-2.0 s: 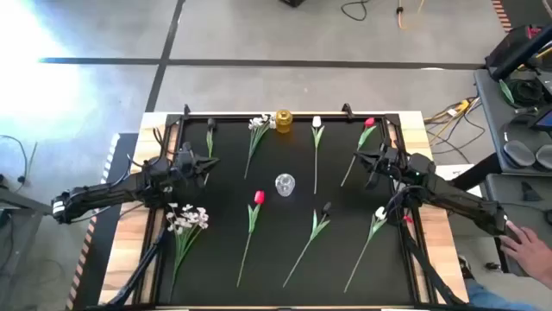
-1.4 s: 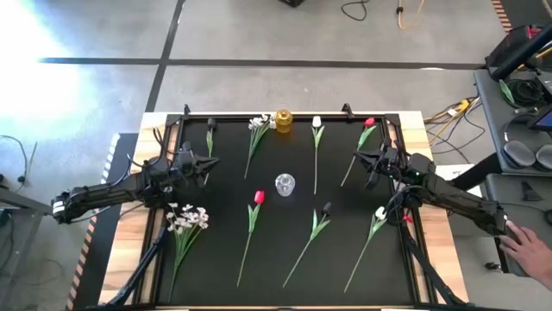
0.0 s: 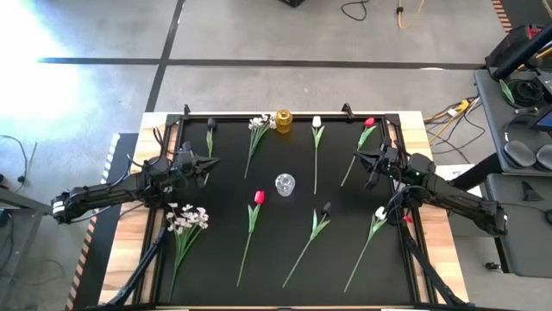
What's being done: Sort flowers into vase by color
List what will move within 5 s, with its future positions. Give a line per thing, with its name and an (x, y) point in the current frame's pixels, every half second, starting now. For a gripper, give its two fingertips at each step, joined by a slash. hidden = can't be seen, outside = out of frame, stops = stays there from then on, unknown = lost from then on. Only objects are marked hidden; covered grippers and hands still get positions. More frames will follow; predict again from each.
white tulip: (317, 150) (317, 150) (317, 150) (317, 150) (317, 150) (317, 150) (317, 150) (300, 109) (291, 77) (290, 69) (286, 79)
robot's right gripper: (351, 154)/(351, 154) (351, 154)/(351, 154) (352, 148)/(352, 148) (336, 148)/(336, 148) (312, 137)/(319, 138) (314, 136)/(321, 136) (315, 136)/(318, 136) (296, 91)/(296, 91) (289, 64)/(289, 64) (291, 58)/(291, 58) (284, 69)/(284, 69)

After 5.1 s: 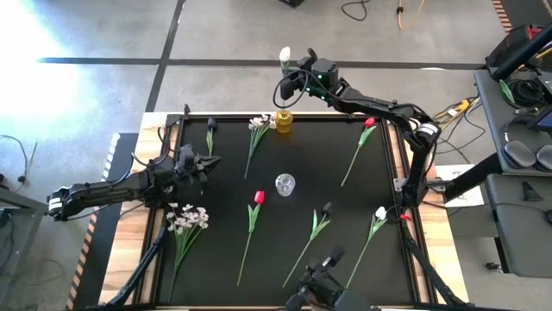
white tulip: (285, 81) (284, 83) (280, 84) (276, 85) stops
robot's left gripper: (222, 159)/(222, 159) (222, 159)/(222, 159) (221, 155)/(221, 155) (208, 136)/(208, 136) (210, 142)/(210, 142) (207, 136)/(212, 137) (214, 135)/(218, 136) (224, 129)/(224, 129) (214, 130)/(216, 131) (210, 134)/(216, 136) (213, 135)/(218, 137)
robot's right gripper: (283, 71)/(283, 70) (281, 74)/(284, 72) (282, 80)/(290, 75) (305, 77)/(306, 76) (316, 82)/(316, 81) (313, 88)/(313, 87) (311, 91)/(311, 91) (309, 95)/(309, 95) (304, 105)/(304, 105) stops

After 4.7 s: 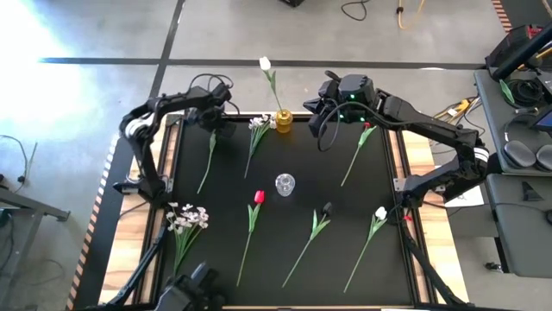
black tulip: (210, 152) (210, 152) (206, 137) (225, 130) (244, 122) (260, 120) (264, 120) (273, 134) (275, 144) (278, 147) (280, 149)
robot's left gripper: (212, 133)/(217, 135) (214, 134)/(216, 135) (218, 116)/(218, 116) (227, 95)/(227, 95) (241, 103)/(241, 103) (261, 109)/(261, 109) (258, 110)/(257, 113) (248, 119)/(249, 124) (248, 126)/(249, 130) stops
robot's right gripper: (304, 105)/(304, 105) (304, 105)/(304, 105) (304, 105)/(304, 105) (276, 117)/(276, 116) (258, 120)/(260, 114) (256, 122)/(257, 116) (261, 117)/(261, 117) (269, 131)/(269, 131) (271, 141)/(271, 141) (274, 141)/(274, 141) (276, 145)/(276, 145)

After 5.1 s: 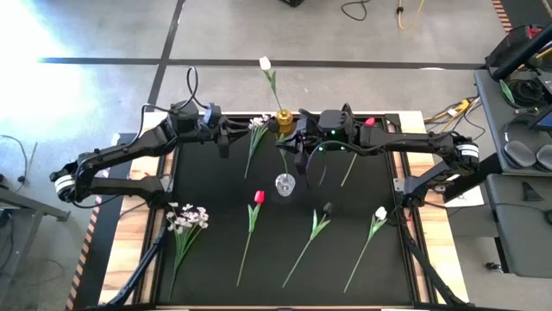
white blossom bunch: (257, 138) (257, 138) (257, 138) (257, 138) (257, 138) (257, 138) (257, 138) (254, 139) (246, 109) (238, 79) (250, 64)
robot's left gripper: (247, 128)/(248, 132) (250, 130)/(251, 134) (250, 131)/(252, 134) (248, 130)/(249, 133) (245, 135)/(247, 137) (246, 134)/(249, 136) (246, 138)/(252, 142) (246, 142)/(248, 143) (239, 130)/(239, 130) (226, 101)/(226, 101) (241, 75)/(241, 75)
robot's right gripper: (276, 144)/(276, 144) (280, 149)/(280, 148) (278, 150)/(279, 143) (276, 144)/(278, 137) (284, 133)/(285, 129) (301, 120)/(301, 120) (301, 120)/(301, 120) (301, 120)/(301, 120) (301, 120)/(301, 120) (297, 114)/(297, 114) (279, 106)/(281, 101)

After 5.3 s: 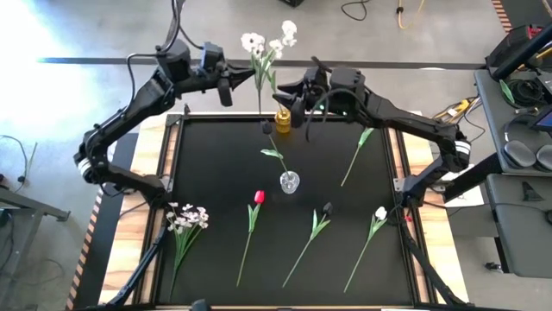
white blossom bunch: (265, 61) (270, 57) (276, 52) (279, 58) (281, 70) (283, 82) (283, 88) (284, 93) (283, 102) (278, 102) (275, 104)
robot's left gripper: (255, 71)/(255, 71) (265, 69)/(265, 69) (265, 65)/(265, 65) (250, 73)/(251, 77) (223, 90)/(224, 93) (211, 93)/(213, 96) (210, 95)/(212, 98) (211, 95)/(212, 98) (211, 96)/(212, 99) (216, 98)/(217, 101) (223, 111)/(225, 113)
robot's right gripper: (273, 95)/(278, 88) (264, 83)/(269, 76) (266, 73)/(266, 73) (279, 72)/(279, 71) (286, 82)/(286, 82) (280, 89)/(280, 89) (278, 92)/(278, 92) (278, 95)/(279, 94) (278, 102)/(281, 98) (284, 101)/(289, 94) (311, 94)/(317, 87)

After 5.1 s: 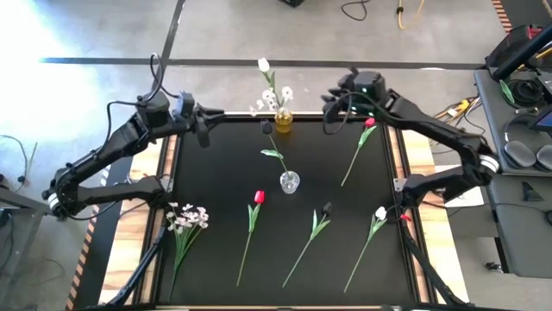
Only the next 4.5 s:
red tulip: (360, 148) (360, 148) (360, 148) (358, 148) (357, 148) (357, 148) (356, 148) (342, 117) (317, 118) (290, 133)
robot's right gripper: (323, 97)/(329, 92) (362, 133)/(369, 135) (365, 140)/(373, 142) (364, 145)/(368, 146) (361, 136)/(362, 137) (358, 138)/(366, 140) (361, 139)/(361, 139) (345, 105)/(345, 105) (316, 112)/(316, 112) (290, 127)/(290, 127)

